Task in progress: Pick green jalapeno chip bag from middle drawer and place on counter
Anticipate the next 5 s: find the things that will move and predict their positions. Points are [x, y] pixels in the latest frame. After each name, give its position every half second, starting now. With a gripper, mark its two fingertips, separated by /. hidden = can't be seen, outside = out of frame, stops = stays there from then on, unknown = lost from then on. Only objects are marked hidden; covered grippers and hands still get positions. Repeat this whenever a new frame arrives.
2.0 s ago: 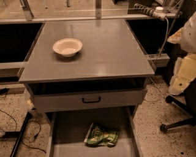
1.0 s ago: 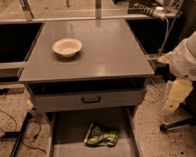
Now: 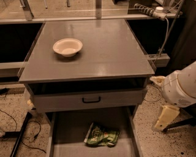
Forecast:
robot gripper: [150, 78]/[156, 129] [145, 83]/[151, 133] [133, 96]/[138, 142] [126, 103]/[129, 146] [123, 105]/[125, 145] [120, 109]/[122, 149] [114, 119]/[115, 155] [111, 123]/[111, 156] [109, 124]/[108, 156] [106, 125]/[104, 156] [104, 128]/[101, 152]

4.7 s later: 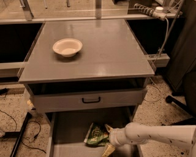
green jalapeno chip bag: [102, 135] [100, 138] [101, 139] [103, 141] [105, 138] [109, 132] [115, 121] [119, 112] [118, 113] [122, 105] [128, 87]
robot gripper: [105, 125]/[103, 156] [103, 130]/[101, 150] [101, 135]/[100, 143] [102, 136]/[102, 142] [103, 133]/[103, 139] [108, 126]/[108, 132] [114, 115]/[114, 121] [118, 105]/[118, 112] [117, 106]/[117, 113] [123, 98]/[123, 106] [129, 79]/[129, 88]

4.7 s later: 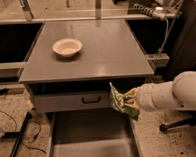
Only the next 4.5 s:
green jalapeno chip bag: [123, 103] [130, 79] [137, 55] [137, 39] [124, 36] [120, 41] [115, 46] [112, 50] [112, 50] [107, 51]
robot gripper: [124, 95]/[125, 104] [132, 71]/[132, 80] [139, 46]/[138, 56] [140, 29]/[139, 39] [128, 27]/[127, 37] [123, 32]/[122, 42] [118, 38]/[117, 47] [115, 41]/[114, 50] [114, 41]/[114, 50] [115, 32]/[113, 61]

